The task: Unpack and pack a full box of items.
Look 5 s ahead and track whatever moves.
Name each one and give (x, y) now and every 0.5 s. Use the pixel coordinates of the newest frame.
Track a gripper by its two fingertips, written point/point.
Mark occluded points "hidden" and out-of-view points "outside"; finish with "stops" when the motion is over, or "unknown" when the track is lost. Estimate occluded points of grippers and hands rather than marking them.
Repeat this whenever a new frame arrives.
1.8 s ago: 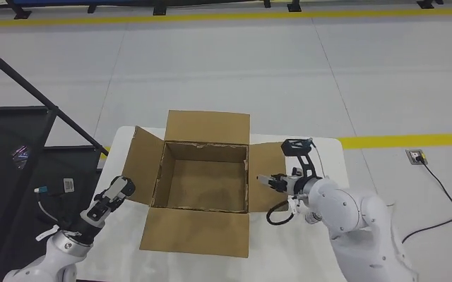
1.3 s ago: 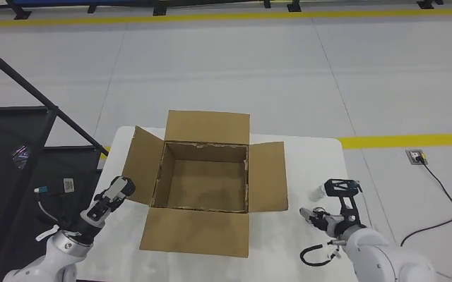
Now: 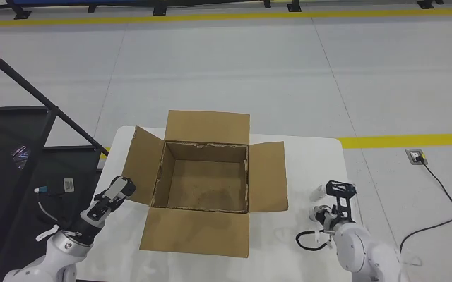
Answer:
dark spray can: (318, 213) (271, 177) (232, 160) (208, 173) hidden hidden (204, 180) stops
small clear bottle with white cap: (319, 193) hidden hidden (319, 193) (319, 193) (319, 193) hidden (319, 193) (319, 193) (323, 183) (258, 170)
robot's left gripper: (128, 180)/(123, 180) (128, 180)/(123, 180) (102, 183)/(92, 174) (97, 184)/(84, 175) stops
robot's right gripper: (318, 209)/(330, 211) (302, 168)/(315, 168) (211, 152)/(222, 148) (197, 173)/(206, 168) (189, 183)/(210, 171) (170, 176)/(208, 155) (249, 164)/(299, 156) (309, 180)/(354, 189) (307, 186)/(338, 191) (326, 172)/(331, 174) (270, 140)/(276, 140)

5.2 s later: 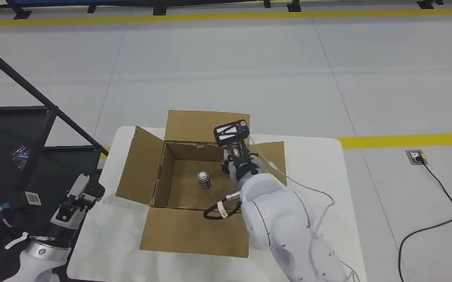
small clear bottle with white cap: (232, 164) hidden hidden hidden (222, 175) (222, 175) (219, 175) (218, 176) hidden hidden hidden
robot's left gripper: (97, 184)/(84, 175) (97, 184)/(84, 175) (97, 184)/(84, 175) (98, 185)/(92, 173) (134, 186)/(141, 180) (158, 193)/(173, 189) (165, 197)/(183, 192) (166, 198)/(184, 191) (163, 195)/(180, 187) (131, 194)/(138, 186) (131, 237)/(140, 237)
robot's right gripper: (230, 150)/(236, 148) (218, 168)/(223, 167) (209, 170)/(229, 164) (197, 169)/(237, 159) (254, 166)/(296, 163) (266, 173)/(297, 177) (241, 180)/(266, 173) (206, 181)/(235, 170) (199, 178)/(230, 171) (198, 179)/(229, 166) (204, 165)/(233, 159)

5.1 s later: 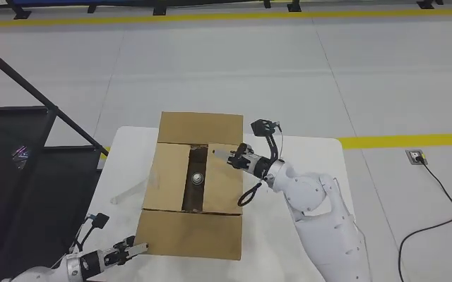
robot's left gripper: (137, 243)/(146, 246) (145, 236)/(142, 244) (138, 206)/(120, 207) (141, 194)/(129, 188) (143, 193)/(138, 187) (153, 192)/(154, 185) (161, 187)/(167, 178) (161, 183)/(167, 173) (122, 185)/(117, 168) (129, 195)/(118, 174) (139, 205)/(127, 181)
robot's right gripper: (213, 152)/(240, 150) (243, 119)/(264, 134) (233, 124)/(254, 138) (234, 118)/(247, 133) (239, 120)/(241, 132) (238, 139)/(236, 142) (216, 146)/(231, 156) (212, 161)/(227, 173) stops

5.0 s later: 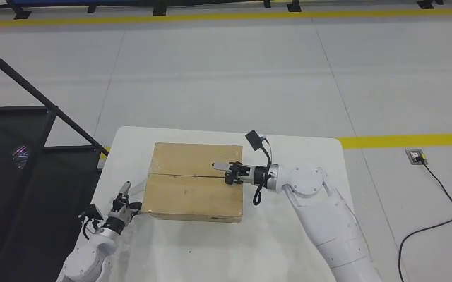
strip of clear tape: (137, 188) (137, 187) (113, 179) (100, 172) (114, 163) (141, 161) (171, 173) (186, 173) (189, 178) stops
robot's left gripper: (139, 205)/(127, 181) (136, 190)/(117, 168) (123, 180)/(99, 160) (120, 170)/(96, 152) (130, 167)/(113, 150) (145, 163)/(133, 144) (158, 162)/(151, 143) (163, 163)/(158, 144) (163, 164)/(158, 144) (164, 165)/(158, 145) (161, 166)/(154, 147)
robot's right gripper: (213, 164)/(227, 175) (213, 164)/(227, 175) (213, 164)/(227, 175) (213, 164)/(227, 175) (213, 164)/(227, 175) (213, 164)/(227, 175) (213, 164)/(227, 175) (211, 167)/(225, 176) (211, 168)/(226, 176) (207, 173)/(223, 176) (214, 173)/(214, 173)

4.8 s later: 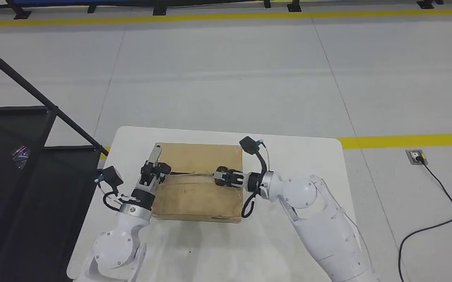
strip of clear tape: (189, 178) (188, 177) (187, 176) (187, 176) (194, 178) (198, 179) stops
robot's left gripper: (163, 165)/(158, 146) (155, 168)/(145, 150) (142, 180)/(128, 166) (140, 179)/(124, 161) (148, 190)/(139, 172) (147, 194)/(130, 183) (163, 185)/(148, 171) (169, 180)/(156, 164) (171, 178)/(159, 160) stops
robot's right gripper: (212, 174)/(215, 174) (211, 169)/(211, 169) (205, 162)/(205, 162) (203, 157)/(203, 157) (208, 162)/(208, 162) (215, 161)/(215, 161) (221, 167)/(221, 167) (223, 171)/(224, 171) (221, 168)/(233, 171) (230, 154)/(238, 157) (203, 165)/(204, 165)

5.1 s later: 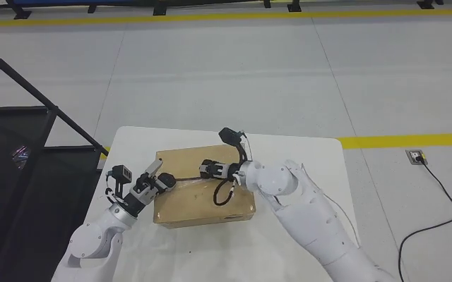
cardboard box: (203, 185) (203, 185) (203, 185) (205, 185) (208, 186) (211, 186) stops
strip of clear tape: (198, 180) (198, 181) (199, 181) (201, 181) (204, 182) (206, 183) stops
robot's left gripper: (172, 177)/(159, 159) (172, 176)/(158, 158) (164, 176)/(149, 157) (150, 183)/(133, 163) (159, 187)/(144, 168) (162, 190)/(147, 171) (163, 190)/(148, 172) (161, 189)/(144, 170) (157, 186)/(140, 167) (157, 184)/(139, 165) (155, 183)/(137, 164)
robot's right gripper: (199, 168)/(200, 168) (204, 172)/(204, 172) (221, 171)/(222, 171) (224, 170)/(224, 170) (217, 175)/(217, 175) (199, 182)/(200, 182) (178, 190)/(178, 190) (170, 193)/(170, 193) (189, 188)/(189, 188) (218, 178)/(218, 178) (245, 171)/(245, 171)

